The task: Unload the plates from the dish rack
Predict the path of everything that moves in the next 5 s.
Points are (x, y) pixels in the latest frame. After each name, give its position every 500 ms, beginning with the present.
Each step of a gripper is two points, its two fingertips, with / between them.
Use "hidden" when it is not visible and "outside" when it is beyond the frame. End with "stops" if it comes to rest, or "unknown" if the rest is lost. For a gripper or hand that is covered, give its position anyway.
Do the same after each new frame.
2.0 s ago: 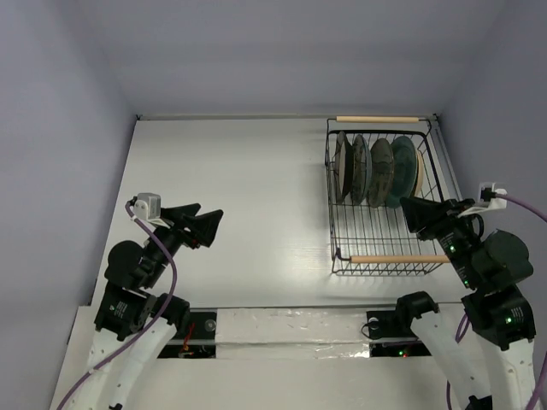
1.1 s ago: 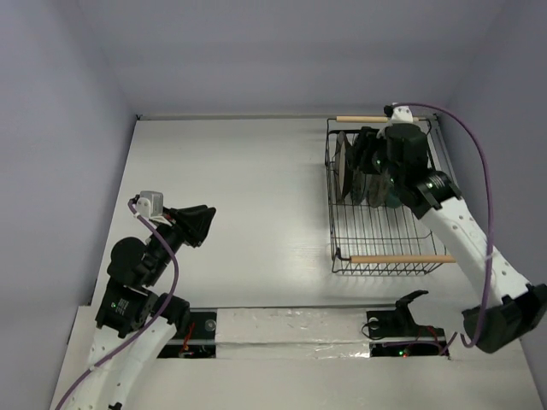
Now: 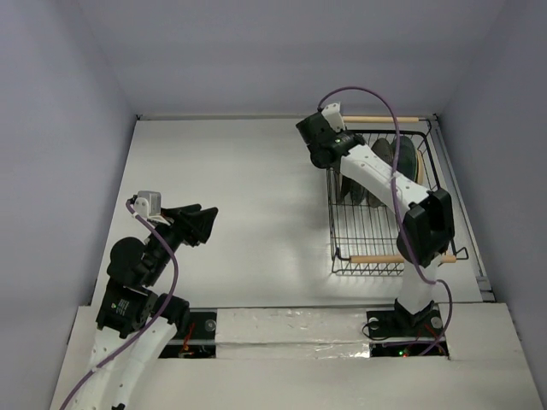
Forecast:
cream plate with dark metallic rim: (344, 167) (341, 155) (299, 145) (247, 178) (226, 194) (229, 197) stops
white plate with blue floral rim: (361, 169) (361, 169) (361, 169) (361, 169) (361, 169) (361, 169) (361, 169) (361, 169) (361, 169) (351, 160) (313, 145)
right gripper: (338, 166)/(345, 167) (334, 157)/(342, 159) (320, 154)/(325, 157) (267, 173)/(270, 178) (266, 178)/(272, 183) (309, 166)/(321, 172) (345, 156)/(361, 163) (348, 162)/(361, 167) (351, 169)/(362, 172) (348, 163)/(356, 166) (327, 149)/(333, 154)

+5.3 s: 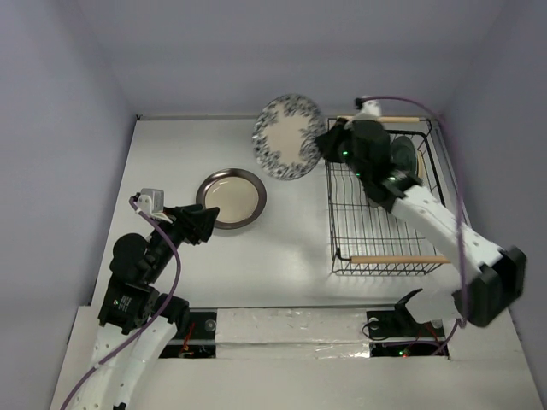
white plate with blue floral rim: (290, 137) (241, 188) (234, 195) stops
grey reindeer plate: (380, 173) (380, 173) (380, 173) (380, 173) (380, 173) (380, 173) (380, 173) (388, 163) (310, 178) (248, 194) (235, 199)
right gripper: (315, 140)/(320, 147) (264, 183)/(269, 188) (252, 189)/(263, 194) (254, 197)/(272, 201) (345, 166)/(361, 170) (374, 170)/(386, 177) (378, 176)/(387, 180) (390, 178)/(396, 181) (323, 183)/(329, 188) (267, 192)/(273, 197) (252, 197)/(259, 202)

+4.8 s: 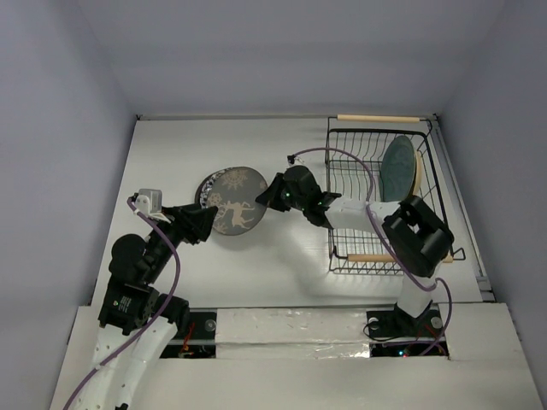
small beige plate with bird pattern: (415, 178) (415, 178) (415, 178) hidden hidden hidden hidden (407, 168) (409, 168) hidden hidden
black wire dish rack with wooden handles: (388, 196) (388, 196) (388, 196) (388, 196) (388, 196) (388, 196) (388, 196) (388, 195) (389, 195) (390, 195) (380, 188)
right gripper: (256, 200)/(262, 204) (258, 196)/(269, 201) (272, 196)/(289, 201) (329, 188)/(342, 195) (373, 187)/(386, 192) (390, 186)/(402, 191) (388, 187)/(400, 192) (386, 188)/(398, 192) (385, 187)/(396, 191) (391, 184)/(398, 189) (395, 186)/(401, 190)

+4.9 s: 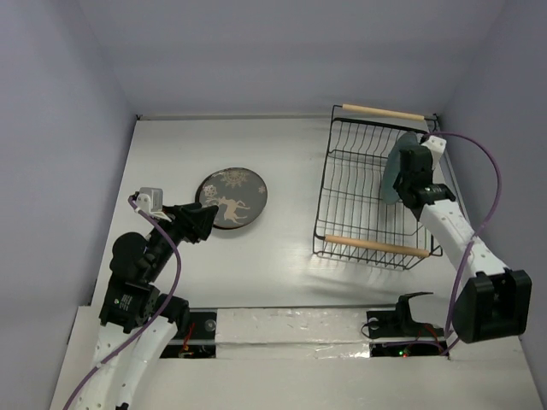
teal plate: (400, 168) (400, 158) (376, 150) (292, 140) (235, 175) (231, 187) (227, 192) stops
left gripper: (201, 203)/(219, 207) (201, 203)/(219, 207) (201, 203)/(219, 207) (198, 203)/(215, 206) (197, 203)/(203, 205) (197, 203)/(203, 204) (197, 203)/(203, 204) (196, 203)/(202, 205) (195, 204)/(203, 206) (197, 205)/(207, 207) (199, 205)/(209, 207)
right gripper: (394, 186)/(400, 190) (399, 185)/(405, 190) (383, 170)/(387, 179) (305, 157)/(311, 165) (248, 186)/(255, 190) (243, 196)/(252, 200) (233, 204)/(255, 210) (251, 206)/(272, 211) (332, 177)/(348, 181) (334, 188)/(352, 187) (336, 194)/(353, 188)

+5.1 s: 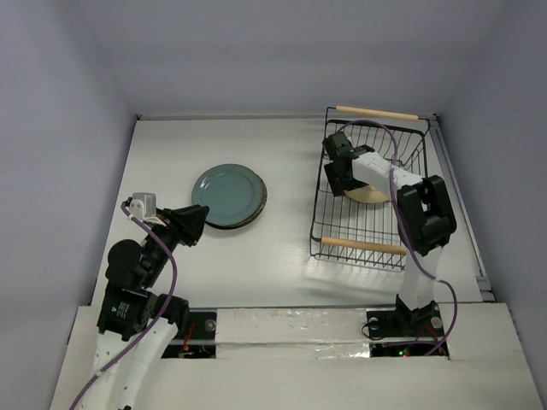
small beige plate with bird pattern: (370, 179) (372, 178) (377, 176) (375, 175) (375, 175) (375, 175) (376, 175) (376, 176) (377, 177) (380, 173) hidden
left gripper: (199, 205)/(209, 208) (199, 205)/(209, 208) (202, 205)/(212, 208) (229, 207)/(238, 209) (295, 207)/(303, 210) (320, 193)/(326, 198) (324, 192)/(327, 197) (321, 192)/(324, 197) stops
right gripper: (336, 196)/(353, 188) (337, 194)/(353, 186) (342, 184)/(356, 180) (345, 169)/(359, 172) (344, 178)/(361, 176) (343, 183)/(362, 179) (343, 190)/(362, 184) (342, 192)/(361, 185) (342, 193)/(360, 185) (345, 188)/(362, 182) (356, 182)/(370, 178)

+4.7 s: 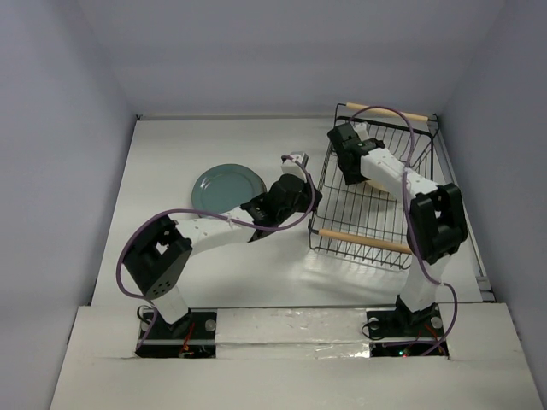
small beige plate with bird pattern: (385, 170) hidden (393, 159) hidden hidden (387, 133) (379, 117) (338, 115) (288, 147) (238, 179) (227, 191)
black wire dish rack with wooden handles: (379, 185) (377, 185) (377, 185) (373, 189) (377, 189) (384, 192) (391, 196) stops
left gripper: (320, 193)/(323, 197) (317, 193)/(320, 197) (317, 193)/(320, 197) (313, 194)/(316, 198) (317, 197)/(320, 201) (325, 202)/(331, 207) (308, 190)/(332, 196) (261, 186)/(291, 187) (225, 205)/(252, 205) (189, 223)/(212, 223) (177, 229)/(200, 228)
right gripper: (348, 184)/(365, 179) (360, 180)/(372, 178) (360, 169)/(371, 167) (366, 155)/(375, 155) (375, 157)/(383, 157) (383, 153)/(390, 154) (385, 134)/(390, 141) (351, 130)/(356, 140) (301, 156)/(308, 164) (250, 183)/(261, 188) (239, 193)/(258, 197)

